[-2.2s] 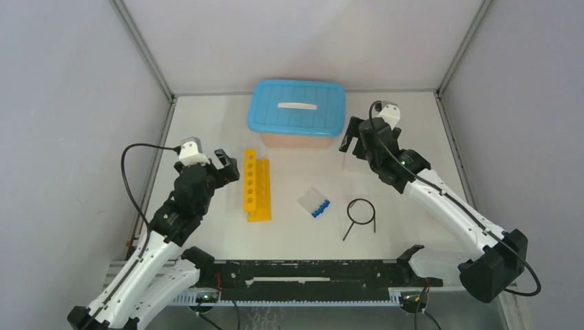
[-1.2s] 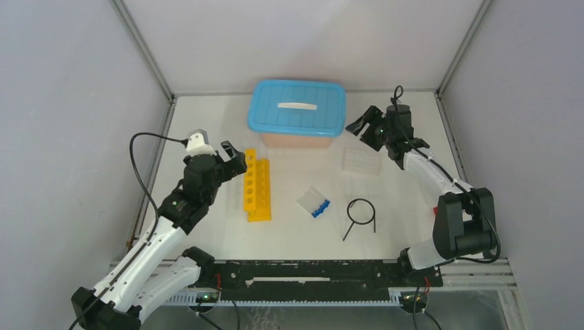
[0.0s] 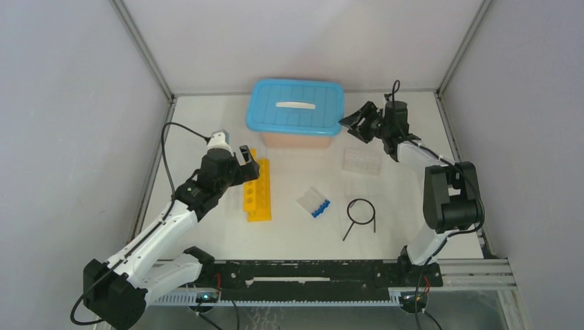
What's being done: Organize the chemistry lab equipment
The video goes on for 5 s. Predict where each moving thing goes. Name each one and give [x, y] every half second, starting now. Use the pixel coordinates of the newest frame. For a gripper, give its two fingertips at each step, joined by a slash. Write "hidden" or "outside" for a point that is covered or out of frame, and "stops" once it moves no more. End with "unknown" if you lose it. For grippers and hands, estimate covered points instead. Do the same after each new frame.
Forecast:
blue lid with white handle: [295, 107] [294, 107] [294, 107] [296, 108] [301, 113] [305, 119] [307, 122] [307, 123] [307, 124] [307, 127] [308, 132]
pink plastic bin: [296, 119] [295, 119] [295, 119] [296, 121] [301, 125] [305, 130] [307, 133] [307, 134] [307, 134] [307, 137] [308, 139]
robot's left gripper: [233, 171]/[257, 165] [233, 171]/[257, 164] [233, 169]/[256, 162] [233, 170]/[256, 163] [230, 174]/[252, 166] [230, 182]/[253, 177] [233, 187]/[255, 183] [234, 188]/[255, 184] [228, 188]/[246, 185] [226, 189]/[244, 185] [223, 188]/[244, 184]
robot's right gripper: [341, 121]/[349, 129] [335, 119]/[342, 128] [331, 121]/[334, 126] [330, 122]/[330, 122] [337, 127]/[337, 128] [344, 138]/[345, 139] [344, 140]/[345, 141] [345, 143]/[345, 144] [345, 143]/[345, 144] [345, 146]/[346, 147] [349, 150]/[350, 151]

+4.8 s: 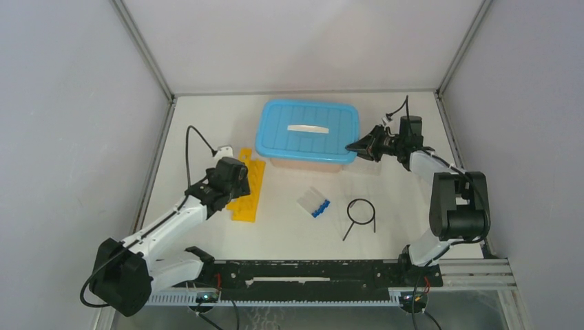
blue lid with white handle: [308, 130] [308, 132] [310, 132] [312, 133] [315, 130] [315, 126] [301, 126] [291, 117] [298, 91] [340, 67] [366, 66]
robot's left gripper: [225, 188]/[244, 185] [219, 188]/[243, 183] [216, 185]/[241, 179] [216, 184]/[241, 178] [214, 183]/[240, 177] [213, 178]/[238, 171] [209, 171]/[235, 164] [207, 166]/[233, 158] [219, 161]/[245, 156] [270, 165]/[293, 170] [308, 183]/[330, 196]
robot's right gripper: [348, 149]/[348, 150] [349, 150]/[350, 151] [349, 150]/[351, 152] [352, 150]/[355, 154] [355, 144]/[357, 147] [356, 137]/[357, 139] [337, 126]/[338, 128] [328, 114]/[328, 116] [335, 93]/[335, 95] [379, 77]/[378, 79] [404, 80]/[403, 82]

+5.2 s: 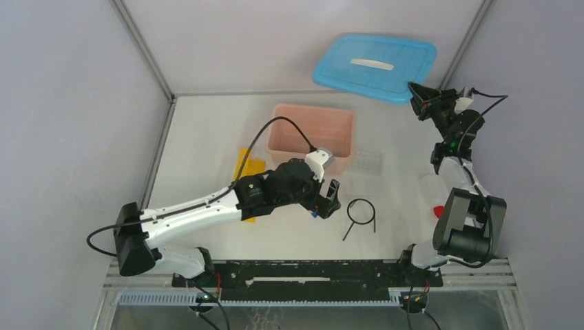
blue lid with white handle: [374, 67] [382, 70] [383, 70] [383, 70] [383, 71] [384, 70] [387, 68] [386, 66] [382, 67] [380, 71] [379, 74]
black wire tripod stand: [360, 215] [360, 215] [360, 215] [360, 216] [357, 218] [357, 212] [351, 181] [323, 129] [306, 103] [308, 111] [305, 125]
robot's left gripper: [318, 190]/[339, 204] [334, 195]/[354, 209] [345, 192]/[364, 204] [343, 201]/[355, 209] [351, 205]/[351, 206] [350, 206]/[350, 206] [350, 168]/[350, 168] [300, 111]/[300, 111] [296, 99]/[296, 99] [293, 109]/[293, 109] [293, 120]/[293, 120]
robot's right gripper: [410, 83]/[409, 85] [417, 86]/[416, 88] [418, 87]/[416, 89] [418, 87]/[417, 88] [418, 88]/[416, 89] [417, 88]/[416, 90] [421, 87]/[420, 88] [421, 85]/[420, 87] [415, 86]/[414, 88] [413, 89]/[412, 90] [412, 90]/[411, 92]

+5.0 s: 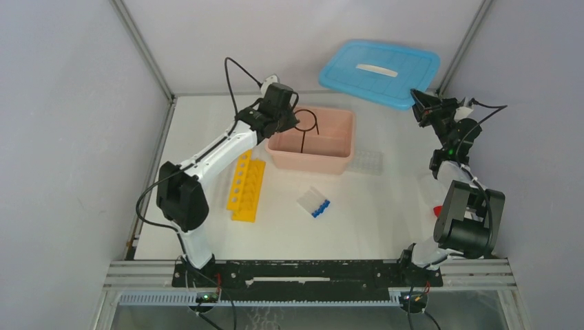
blue lid with white handle: [379, 74] [376, 79] [373, 82] [372, 82] [380, 80] [391, 79] [361, 87] [346, 101] [335, 104] [325, 106] [315, 108]
robot's left gripper: [293, 120]/[293, 120] [289, 131]/[289, 131] [287, 131]/[294, 128] [280, 120]/[296, 115] [320, 142]/[337, 146] [322, 152]/[339, 158] [276, 148]/[299, 145] [261, 137]/[277, 125] [273, 134]/[284, 119] [278, 130]/[286, 114] [281, 124]/[282, 117]
robot's right gripper: [412, 90]/[411, 92] [409, 94]/[408, 96] [406, 96]/[405, 98] [403, 97]/[402, 99] [416, 96]/[415, 97] [421, 95]/[420, 97] [398, 104]/[398, 106] [383, 122]/[382, 123] [375, 123]/[374, 125] [366, 124]/[365, 125] [360, 125]/[359, 126]

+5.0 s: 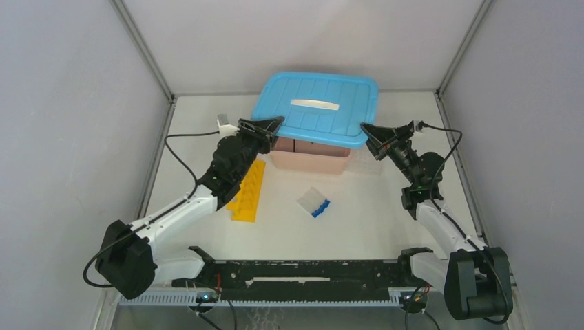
blue lid with white handle: [315, 108] [312, 111] [309, 112] [304, 116] [299, 120] [293, 122] [295, 119] [298, 117] [298, 117] [294, 119] [284, 123]
robot's left gripper: [281, 123]/[282, 117] [279, 116]/[279, 114] [276, 115]/[277, 113] [270, 118]/[271, 115] [268, 116]/[269, 114] [266, 122]/[267, 120] [265, 119]/[265, 117] [268, 118]/[268, 116] [265, 119]/[265, 117] [261, 123]/[261, 121] [253, 129]/[254, 126]
robot's right gripper: [360, 125]/[359, 126] [358, 129]/[357, 131] [361, 133]/[361, 139] [375, 143]/[379, 151] [413, 153]/[425, 163] [424, 175]/[448, 192] [425, 176]/[450, 189] [427, 182]/[453, 193] [425, 188]/[450, 197] [421, 192]/[445, 200] [419, 193]/[439, 199]

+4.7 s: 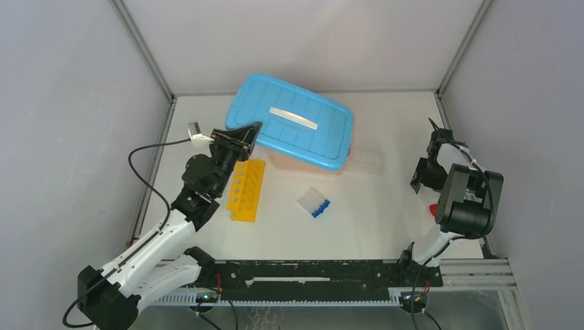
blue lid with white handle: [290, 121] [281, 123] [274, 125] [270, 121] [256, 103] [245, 101] [234, 98] [225, 97] stops
wash bottle with red cap: [431, 193] [425, 187] [421, 181] [418, 171] [404, 138] [375, 133] [347, 128] [326, 129] [326, 137] stops
robot's left gripper: [259, 124]/[259, 122] [252, 128]/[253, 126] [247, 127]/[248, 125] [244, 125]/[244, 123] [228, 111]/[228, 109] [216, 108]/[216, 106] [203, 111]/[203, 109] stops
robot's right gripper: [419, 193]/[442, 200] [418, 192]/[437, 198] [411, 182]/[428, 190] [410, 175]/[427, 182] [390, 133]/[408, 137] [340, 113]/[358, 113] [317, 121]/[333, 120] [317, 133]/[333, 132] [319, 143]/[334, 142] stops

